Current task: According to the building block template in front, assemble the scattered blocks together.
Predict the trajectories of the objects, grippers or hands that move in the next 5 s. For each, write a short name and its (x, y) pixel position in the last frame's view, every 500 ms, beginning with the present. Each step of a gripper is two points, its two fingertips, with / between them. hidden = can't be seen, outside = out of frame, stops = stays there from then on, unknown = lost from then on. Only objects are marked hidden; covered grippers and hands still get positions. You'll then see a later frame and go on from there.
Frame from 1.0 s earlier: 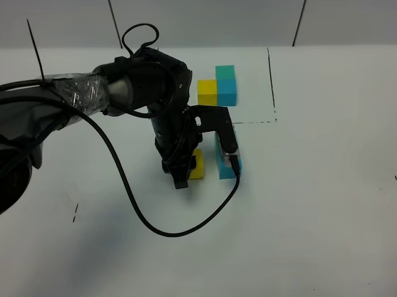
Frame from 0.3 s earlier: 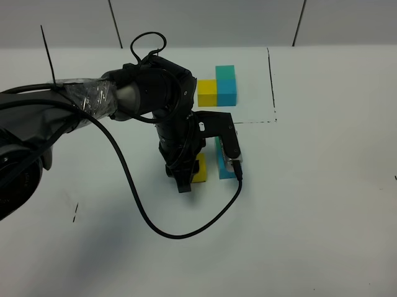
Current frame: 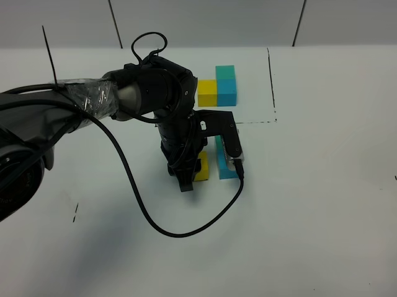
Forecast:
yellow cube: (198, 166) (200, 165) (204, 165) stops
black robot gripper: (192, 177)/(192, 157) (194, 176)/(194, 156) (198, 176)/(198, 156) (198, 176)/(198, 156) (200, 175)/(200, 155) (200, 175)/(200, 155) (200, 175)/(200, 155) (200, 175)/(200, 155) (199, 181)/(200, 153) (200, 177)/(200, 144) (190, 136)/(193, 108)

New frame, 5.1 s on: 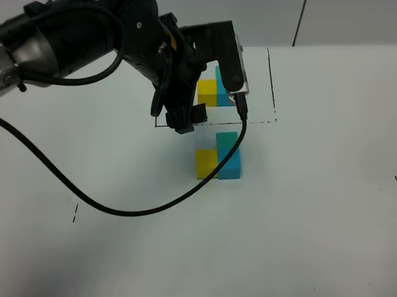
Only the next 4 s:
black robot gripper: (188, 129)/(192, 103) (88, 79)/(102, 57) outside outside outside outside outside outside outside

